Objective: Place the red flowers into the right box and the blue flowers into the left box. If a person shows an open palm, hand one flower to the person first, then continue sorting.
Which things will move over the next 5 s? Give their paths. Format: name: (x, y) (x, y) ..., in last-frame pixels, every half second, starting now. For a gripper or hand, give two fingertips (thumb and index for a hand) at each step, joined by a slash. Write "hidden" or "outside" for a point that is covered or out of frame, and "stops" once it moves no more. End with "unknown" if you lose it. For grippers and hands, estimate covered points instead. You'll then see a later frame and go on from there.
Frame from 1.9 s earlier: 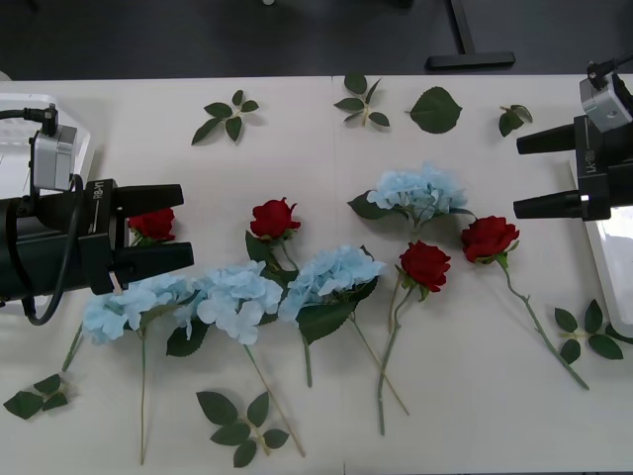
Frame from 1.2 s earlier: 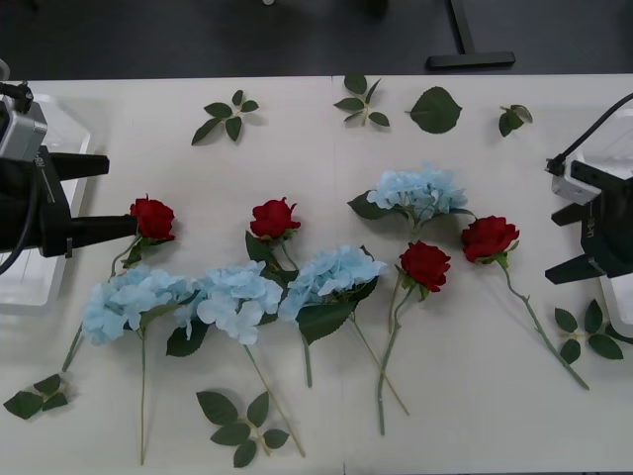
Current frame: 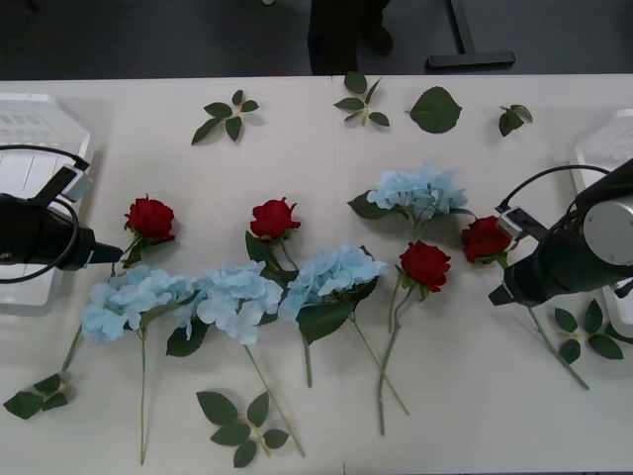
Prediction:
red rose: (510, 279) (515, 260) (519, 241) (506, 186) (441, 30) hidden hidden hidden hidden (307, 8) hidden
left gripper: (115, 251)/(123, 254) (125, 255)/(133, 258) (136, 258)/(144, 261) (144, 260)/(152, 263) (144, 260)/(152, 263) (144, 260)/(152, 263) (144, 260)/(152, 263) (144, 260)/(151, 263) (139, 259)/(147, 262) stops
right gripper: (508, 279)/(490, 299) (512, 261)/(497, 276) (515, 244)/(505, 253) (503, 187)/(497, 192) (445, 16)/(440, 21) outside outside outside outside (367, 127)/(349, 151) (423, 238)/(409, 257)
human hand: outside outside outside (257, 140)/(291, 179) (264, 131)/(297, 167) outside outside outside outside (305, 14)/(312, 16) outside

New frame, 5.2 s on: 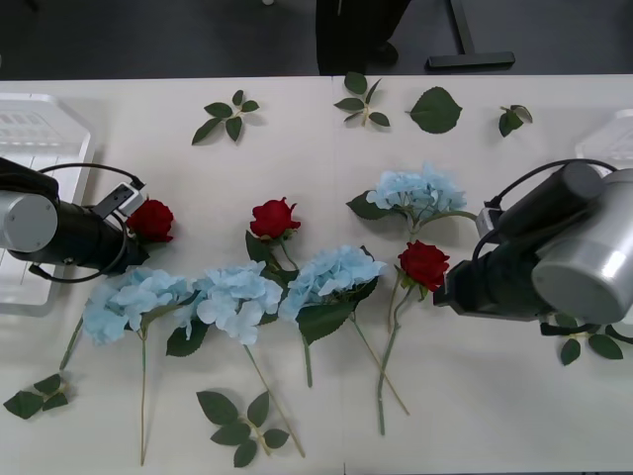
red rose: (127, 259) (129, 254) (135, 209) (167, 129) (251, 82) (307, 79) (339, 79) (358, 79) (358, 79) (360, 79) (363, 79)
left gripper: (140, 253)/(148, 257) (139, 240)/(143, 243) (148, 197)/(152, 201) (183, 118)/(185, 123) (264, 62)/(267, 68) (317, 51)/(321, 57) (347, 48)/(352, 54) (365, 46)/(370, 51) (365, 46)/(370, 51) (361, 46)/(376, 49) (350, 46)/(392, 42)
right gripper: (445, 282)/(433, 300) (413, 302)/(403, 321) (400, 294)/(384, 313) (398, 292)/(382, 310) (396, 292)/(379, 308) (416, 272)/(396, 292) (450, 238)/(427, 266) (460, 207)/(437, 237) (431, 196)/(415, 216) (407, 205)/(401, 213) (404, 207)/(400, 214)

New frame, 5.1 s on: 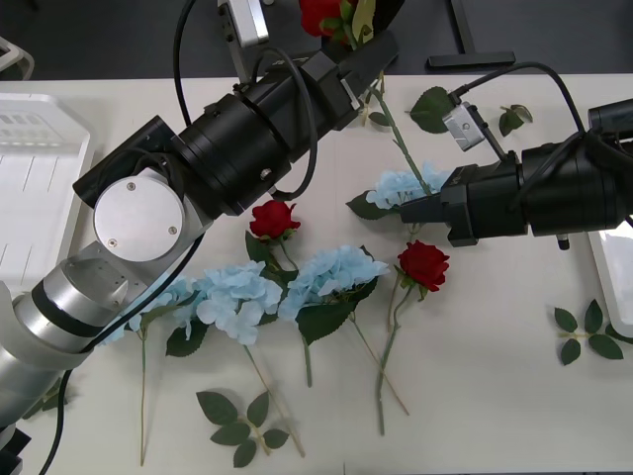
red rose: (364, 79) (425, 110) (562, 122) hidden hidden hidden hidden hidden hidden hidden hidden
blue hydrangea: (139, 332) (139, 332) (139, 332) (139, 332) (139, 332) (139, 332) (142, 332) (146, 332) (149, 321) (152, 303) (156, 285)
left gripper: (348, 46)/(395, 41) (343, 51)/(389, 44) (264, 133)/(293, 138) (199, 227)/(217, 240) (176, 298)/(191, 306) (153, 370)/(164, 373) (150, 379)/(158, 382) (152, 373)/(157, 376) (131, 342)/(136, 345) (96, 294)/(101, 298) (60, 247)/(67, 250)
right gripper: (404, 208)/(400, 214) (465, 221)/(461, 227) outside outside outside outside outside (489, 258)/(480, 267) (470, 265)/(459, 276) (440, 277)/(424, 291) (410, 289)/(389, 306)

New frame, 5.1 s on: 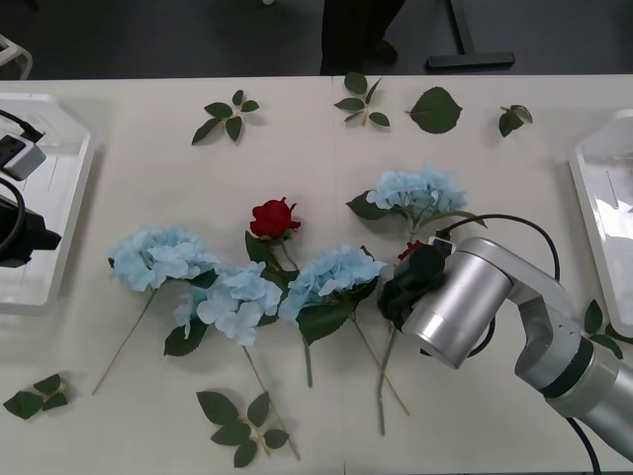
red rose: (408, 309) (410, 310) (411, 311) (412, 313) (510, 239) (607, 186) hidden (629, 166) (620, 196) stops
blue hydrangea: (156, 281) (156, 281) (156, 281) (156, 281) (162, 279) (129, 228) (10, 91) (4, 137) (4, 188) (4, 198) (4, 198)
left gripper: (53, 237)/(60, 240) (88, 273)/(98, 277) (122, 309)/(135, 314) (156, 344)/(172, 350) (152, 314)/(165, 323) (114, 257)/(119, 263) outside outside outside (9, 200)/(25, 204) (91, 261)/(105, 264)
right gripper: (404, 291)/(382, 309) (403, 292)/(386, 306) (402, 294)/(390, 303) (402, 295)/(394, 300) (503, 236)/(496, 241) (602, 192)/(595, 197) outside outside outside (589, 150)/(567, 177) (490, 175)/(468, 195)

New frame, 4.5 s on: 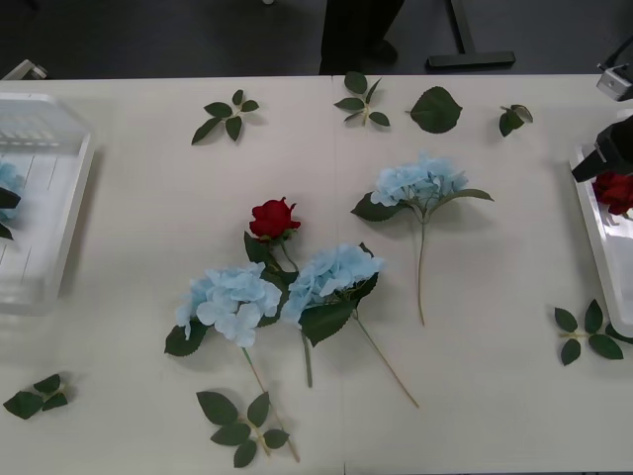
blue hydrangea: (420, 209) (420, 209) (420, 209) (420, 209) (420, 209) (420, 209) (418, 209) (439, 137) (441, 34) (390, 8) hidden
left gripper: (4, 196)/(20, 200) (86, 257)/(100, 260) (168, 319)/(180, 321) (174, 324)/(186, 326) stops
right gripper: (595, 148)/(574, 176) (497, 173)/(474, 193) (398, 198)/(375, 211) (415, 217)/(386, 226) (425, 226)/(396, 234) (427, 230)/(399, 238) (422, 232)/(405, 238) (442, 170)/(435, 174) (473, 91)/(467, 97) outside outside
human hand: outside outside (245, 73)/(295, 135) (242, 95)/(290, 151) (236, 102)/(283, 153) (231, 99)/(279, 150) (223, 95)/(272, 146) (221, 94)/(269, 142) (285, 64)/(315, 103) (405, 7)/(400, 33) outside

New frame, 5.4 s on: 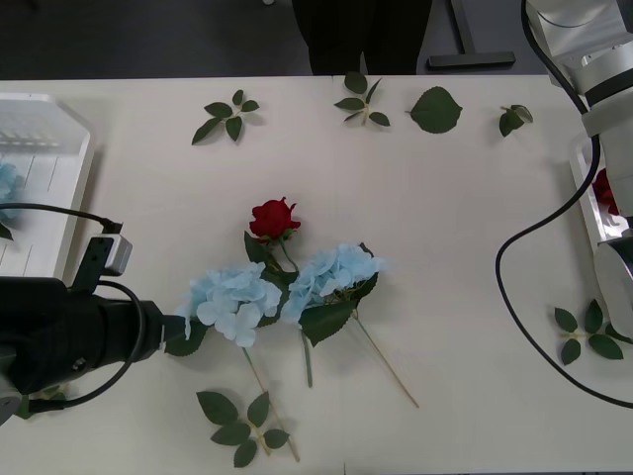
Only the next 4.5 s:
blue hydrangea: (232, 331) (232, 331) (232, 331) (232, 331) (232, 331) (232, 331) (232, 331) (202, 292) (172, 254) (148, 224)
blue hydrangea: (339, 303) (339, 303) (339, 303) (339, 303) (339, 303) (339, 303) (339, 303) (347, 261) (354, 219) (360, 186)
green leaf sprig: (241, 427) (241, 427) (241, 427) (241, 427) (241, 427) (241, 427) (241, 427) (227, 427) (212, 428) (201, 428)
left gripper: (174, 324)/(186, 326) (174, 324)/(186, 326) (174, 324)/(186, 326) (185, 343)/(197, 346) (210, 349)/(226, 349) (237, 350)/(259, 346) (239, 348)/(265, 340) (205, 312)/(224, 307) (170, 276)/(182, 274) (142, 247)/(149, 247)
right gripper: outside outside (340, 133)/(326, 141) (369, 224)/(356, 233) (374, 281)/(359, 292) (372, 323)/(355, 336) (365, 321)/(345, 335) (372, 285)/(356, 297) (378, 250)/(368, 258) (384, 222)/(377, 227)

